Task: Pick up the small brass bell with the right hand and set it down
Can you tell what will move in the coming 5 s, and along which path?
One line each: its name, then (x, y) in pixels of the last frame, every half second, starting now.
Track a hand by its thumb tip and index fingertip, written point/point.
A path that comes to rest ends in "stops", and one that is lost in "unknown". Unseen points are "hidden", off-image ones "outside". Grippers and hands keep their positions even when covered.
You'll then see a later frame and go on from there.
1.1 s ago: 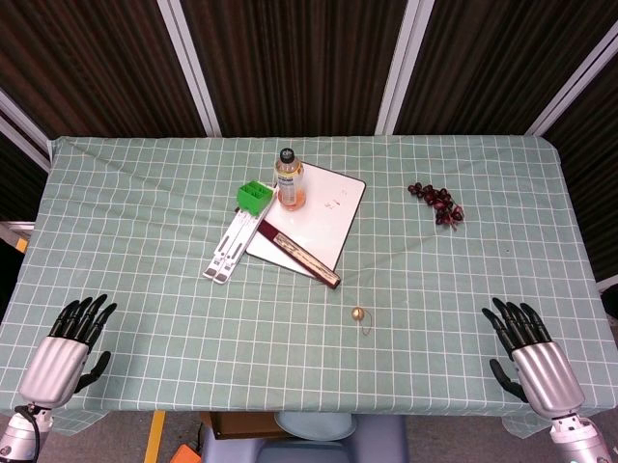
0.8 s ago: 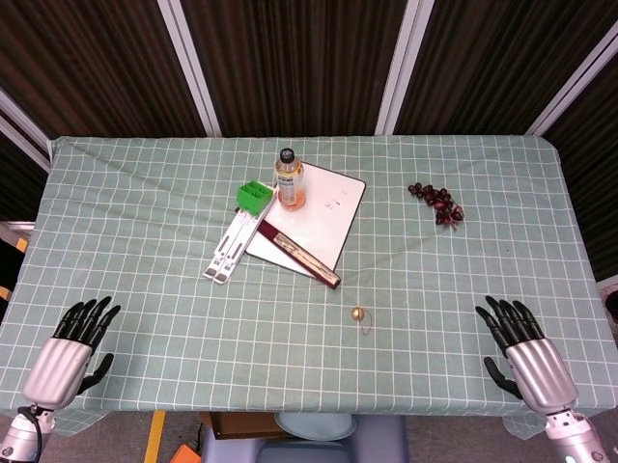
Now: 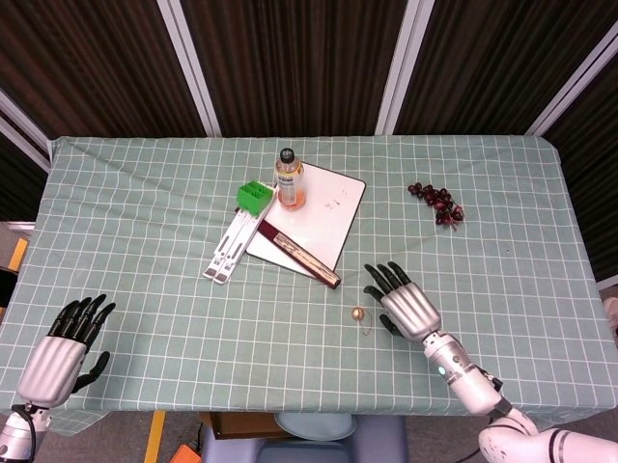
small brass bell: (358, 314) (358, 314) (358, 314) (358, 314) (360, 313) (365, 313) (383, 311) (368, 314) stops
right robot hand: (381, 315)/(365, 290) (367, 313)/(358, 300) (361, 314)/(355, 307) (360, 314)/(355, 309) (359, 313)/(356, 308) (363, 313)/(361, 308) (380, 312)/(378, 308) (368, 316)/(366, 311) (368, 316)/(365, 312) (369, 315)/(363, 304) (380, 313)/(362, 275)

